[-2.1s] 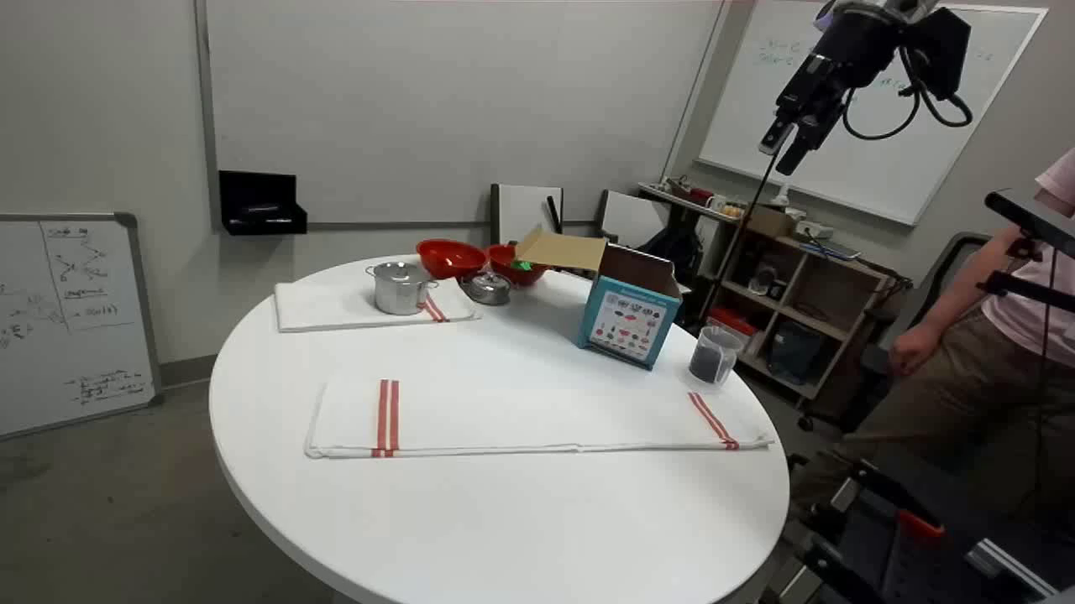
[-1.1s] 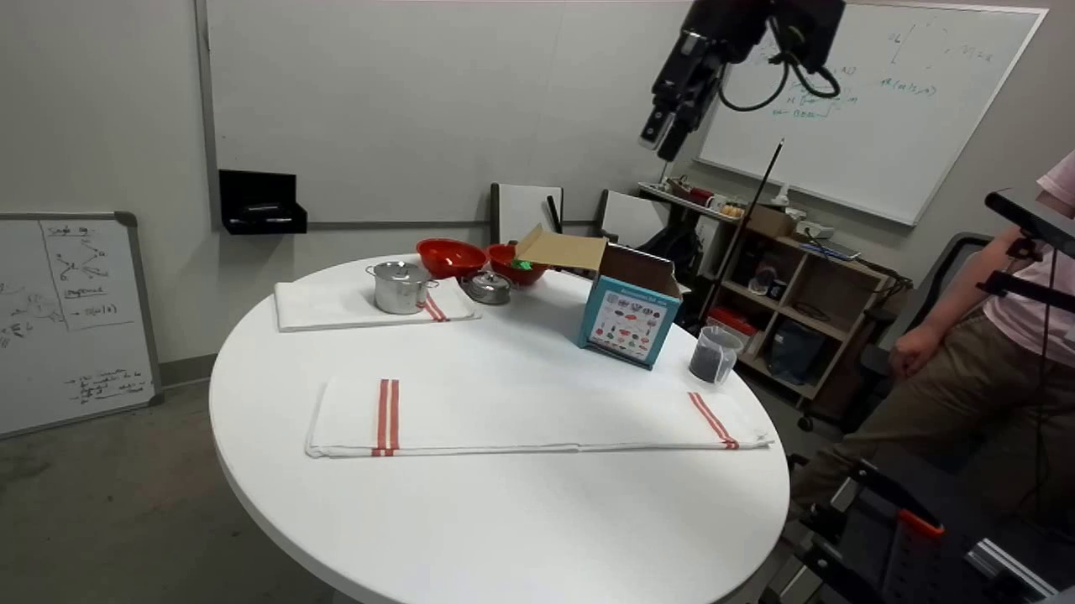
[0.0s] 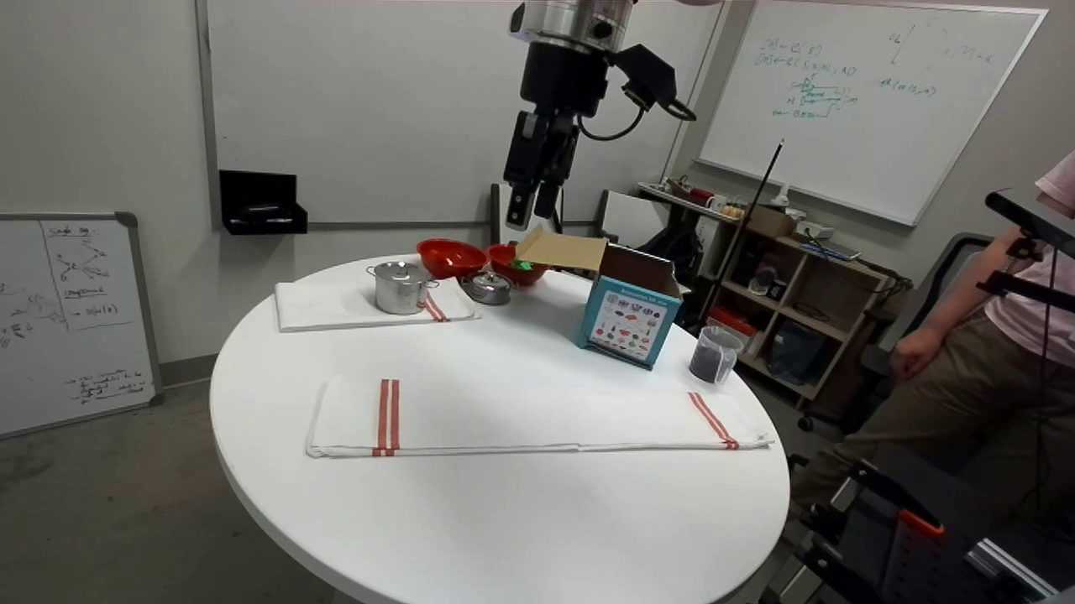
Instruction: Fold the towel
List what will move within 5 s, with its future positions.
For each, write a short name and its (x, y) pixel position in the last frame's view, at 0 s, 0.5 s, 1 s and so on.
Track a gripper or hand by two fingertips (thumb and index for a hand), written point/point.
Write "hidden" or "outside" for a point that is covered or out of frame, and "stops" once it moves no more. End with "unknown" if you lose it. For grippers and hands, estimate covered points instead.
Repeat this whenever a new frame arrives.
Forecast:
gripper: (541, 216)/(516, 229) (531, 234)/(501, 235) (471, 259)/(435, 268) (403, 313)/(361, 357) (380, 321)/(333, 366) (392, 335)/(333, 372) (380, 377)/(317, 415) (370, 401)/(307, 443) (357, 415)/(297, 460) (345, 424)/(314, 448) (325, 427)/(321, 430)

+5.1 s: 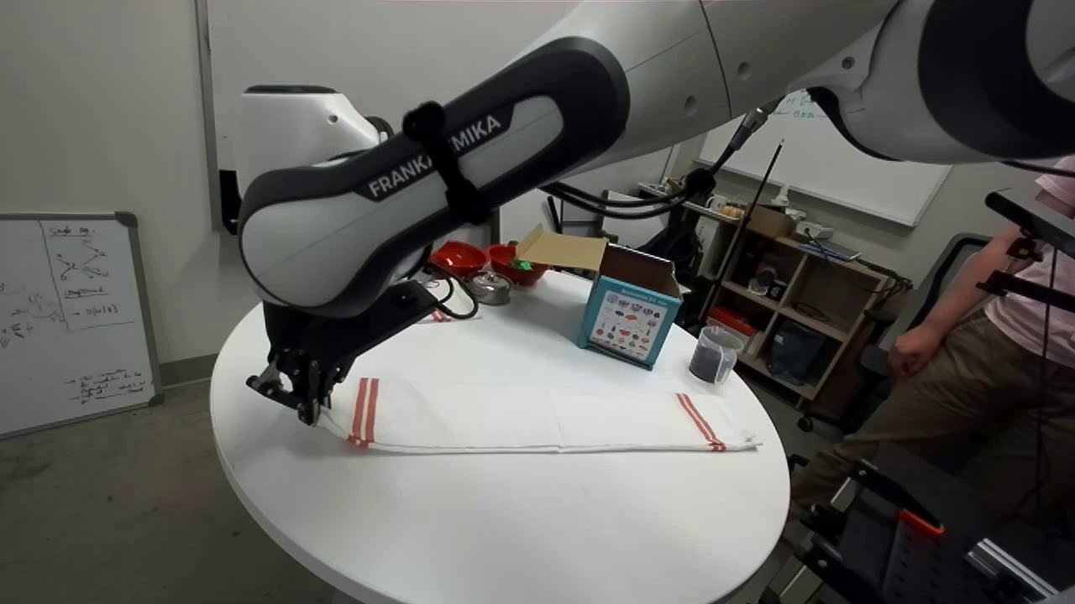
white towel with red stripes: (522, 416) (511, 403) (501, 389) (502, 391) (511, 391) (515, 392) (524, 394) (537, 397) (567, 401) (594, 401) (613, 404)
gripper: (318, 418)/(313, 421) (295, 330)/(289, 332) (338, 266)/(333, 265) (354, 268)/(349, 268) (386, 254)/(380, 252) (413, 262)/(408, 260) (444, 255)/(439, 253) (487, 275)/(482, 275) (590, 300)/(585, 298) (652, 279)/(647, 279) (736, 291)/(732, 291)

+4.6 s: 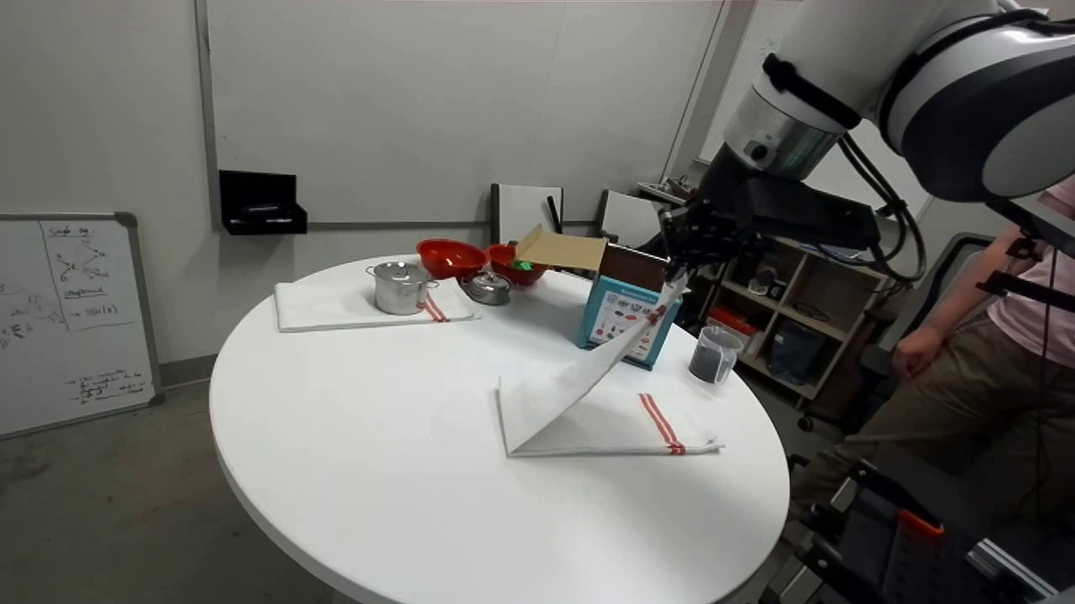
white towel with red stripes: (600, 401) (616, 405) (621, 412) (614, 405) (609, 391) (588, 368) (571, 358) (578, 385) (586, 397) (594, 406) (605, 413)
gripper: (668, 281)/(664, 280) (743, 293)/(738, 293) (665, 304)/(662, 305) (599, 314)/(596, 316) (596, 289)/(592, 290) (567, 188)/(563, 190) (532, 170)/(529, 173) (539, 249)/(536, 252) (564, 309)/(561, 311) (609, 356)/(605, 357) (683, 348)/(679, 349)

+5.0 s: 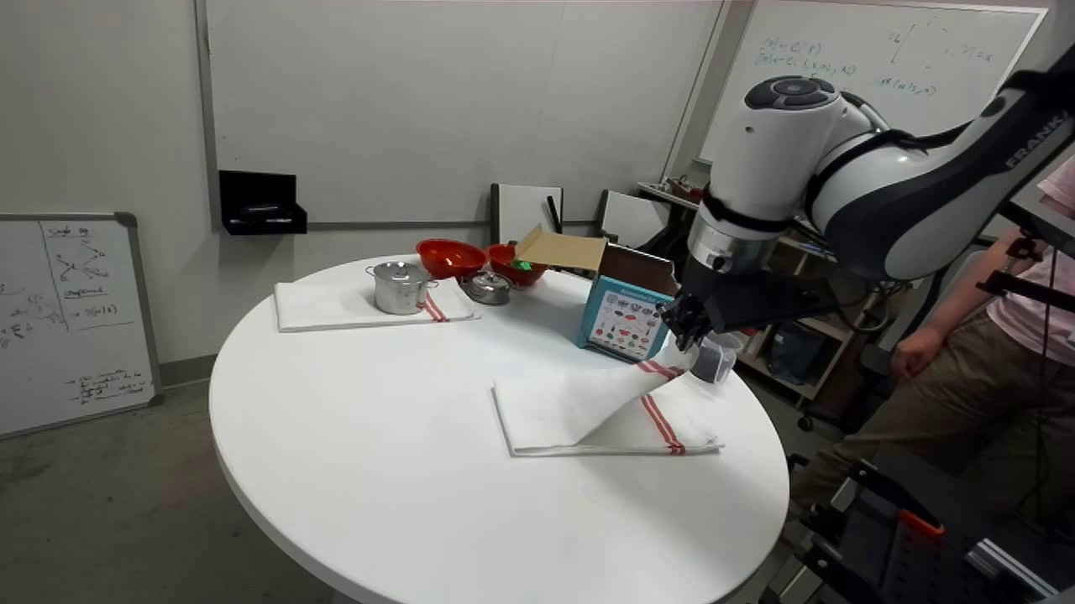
white towel with red stripes: (605, 413) (613, 410) (613, 415) (611, 420) (612, 421) (613, 424) (613, 422) (614, 420) (616, 424) (626, 430) (628, 430)
gripper: (683, 348)/(679, 349) (690, 313)/(686, 314) (645, 342)/(641, 343) (642, 399)/(638, 400) (636, 394)/(632, 395) (656, 403)/(652, 403) (674, 400)/(670, 399) (688, 401)/(684, 400) (706, 428)/(701, 427) (726, 451)/(719, 449) (748, 457)/(707, 447)

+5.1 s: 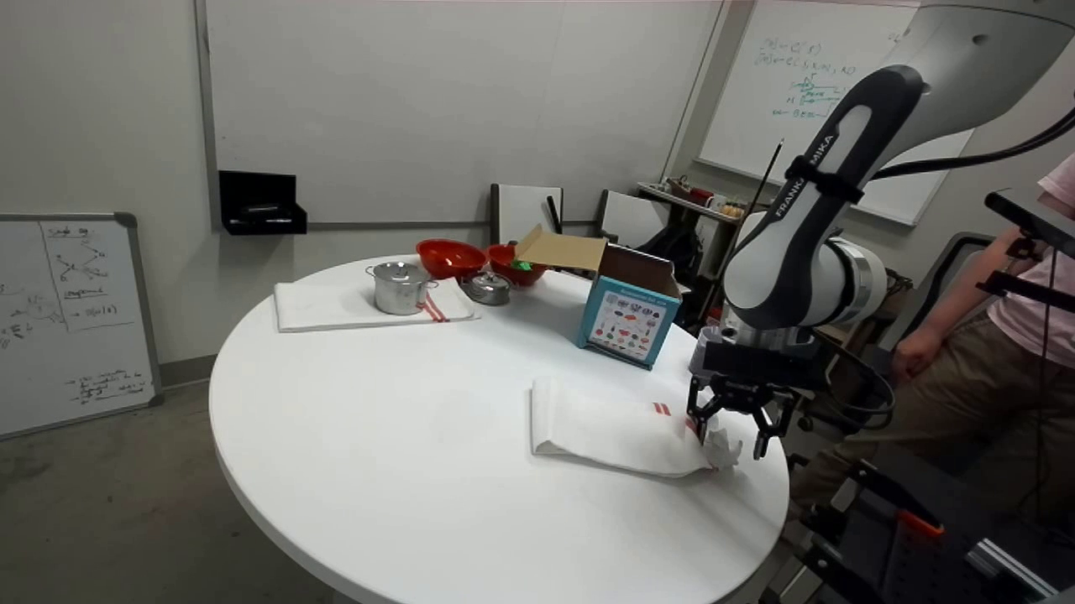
human hand on the left: (894, 361)/(897, 376) (892, 361)/(896, 376) (886, 359)/(890, 374) (879, 357)/(884, 372) (861, 347)/(866, 361) (826, 324)/(832, 338) (806, 313)/(812, 326) stops
gripper: (751, 457)/(702, 444) (749, 445)/(688, 430) (750, 406)/(691, 392) (699, 367)/(642, 360) (653, 354)/(592, 350) (614, 365)/(550, 358) (583, 388)/(522, 382) (563, 401)/(504, 397) (550, 405)/(507, 403) (531, 403)/(522, 402) (526, 399)/(524, 399)

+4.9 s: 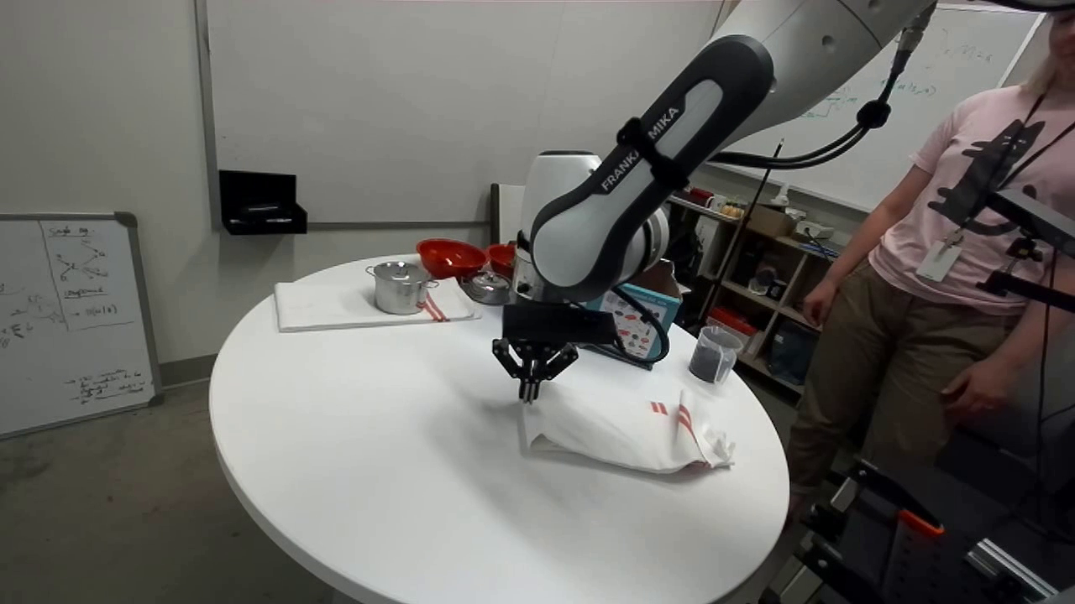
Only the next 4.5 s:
white towel with red stripes: (621, 428) (614, 423) (595, 416) (561, 396) (546, 363) (540, 337) (533, 347) (525, 380) (525, 395) (530, 416)
human hand on the right: (942, 393)/(946, 409) (944, 394)/(947, 409) (943, 397)/(946, 411) (941, 396)/(946, 410) (940, 396)/(945, 409) (939, 396)/(944, 409) (939, 395)/(944, 409) (939, 393)/(944, 407) (955, 393)/(960, 406) (996, 387)/(992, 402)
gripper: (526, 400)/(525, 400) (523, 390)/(522, 390) (522, 358)/(520, 358) (520, 307)/(519, 307) (540, 242)/(539, 242) (539, 231)/(538, 231) (552, 250)/(551, 250) (548, 296)/(547, 296) (563, 325)/(562, 326) (578, 357)/(577, 358)

